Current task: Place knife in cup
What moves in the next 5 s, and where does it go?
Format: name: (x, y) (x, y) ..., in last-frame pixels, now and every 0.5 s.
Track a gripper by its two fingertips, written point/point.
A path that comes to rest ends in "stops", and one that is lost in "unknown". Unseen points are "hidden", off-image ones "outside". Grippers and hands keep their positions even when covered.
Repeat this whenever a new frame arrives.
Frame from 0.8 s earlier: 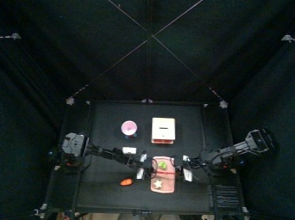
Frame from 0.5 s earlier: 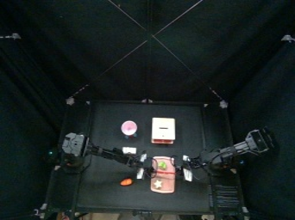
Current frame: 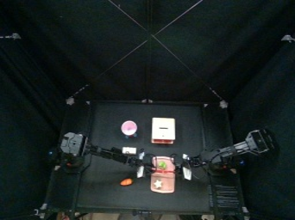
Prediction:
red plastic knife: (164, 171) (163, 170) (158, 168) (153, 156) (149, 145) (145, 137) (140, 133) (138, 129) (137, 126) stops
robot's left gripper: (156, 165)/(155, 173) (150, 160)/(149, 169) (145, 145)/(145, 154) (126, 134)/(127, 141) (117, 128)/(120, 133) (114, 128)/(118, 132) stops
robot's right gripper: (174, 173)/(174, 173) (174, 173)/(174, 173) (169, 170)/(169, 169) (163, 160)/(163, 159) (158, 145)/(158, 145) (154, 138)/(154, 138) (147, 133)/(147, 132) (145, 127)/(145, 127) (144, 126)/(144, 125) (142, 126)/(143, 125) (140, 128)/(143, 124)

